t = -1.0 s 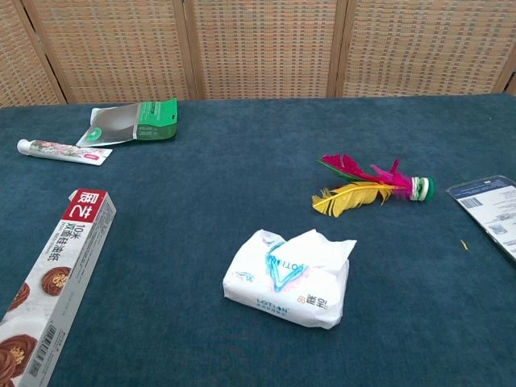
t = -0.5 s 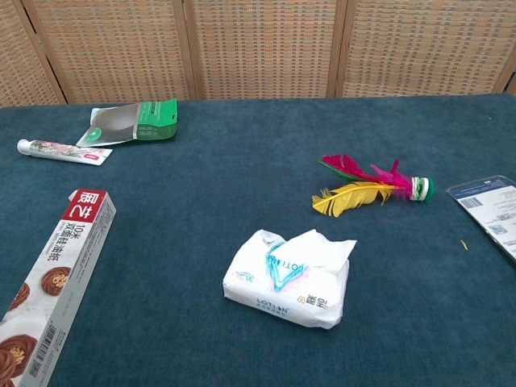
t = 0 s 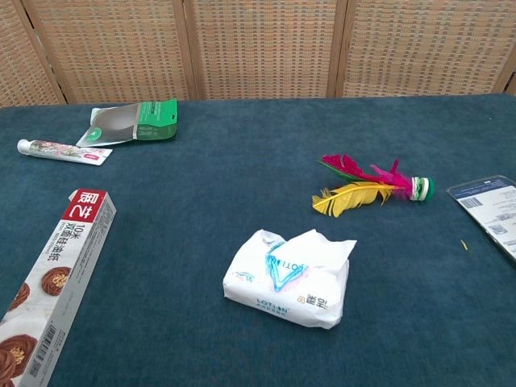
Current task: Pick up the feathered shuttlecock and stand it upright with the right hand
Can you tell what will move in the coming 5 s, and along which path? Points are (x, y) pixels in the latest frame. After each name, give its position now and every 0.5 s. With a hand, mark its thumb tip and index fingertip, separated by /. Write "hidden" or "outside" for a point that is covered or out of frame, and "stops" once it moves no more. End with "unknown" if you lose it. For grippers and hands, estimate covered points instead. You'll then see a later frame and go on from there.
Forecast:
colorful feathered shuttlecock: (373, 185) (373, 185) (373, 185) (373, 185) (373, 185) (373, 185) (373, 185) (373, 185) (375, 183) (374, 177) (360, 154)
right robot hand: outside outside (514, 157)/(505, 88) (405, 176)/(377, 109) (348, 186)/(332, 146) (340, 180)/(330, 149) (338, 180)/(334, 155) (338, 174)/(337, 158) (344, 169)/(342, 156) (348, 159)/(345, 145) (351, 128)/(348, 115)

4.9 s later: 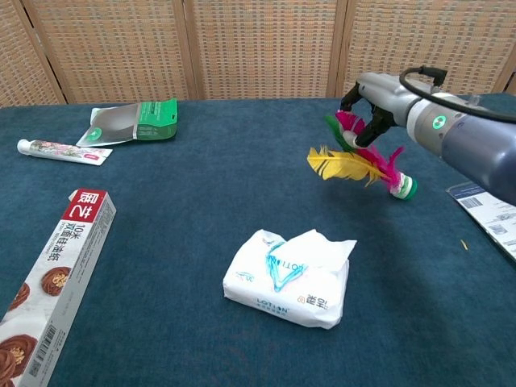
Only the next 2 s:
colorful feathered shuttlecock: (364, 160) (345, 128) (352, 125) (358, 124) (361, 124)
right robot hand: (346, 135)/(343, 121) (369, 99)/(368, 92) (371, 108)/(367, 91) (381, 113)/(379, 73) (396, 113)/(398, 46)

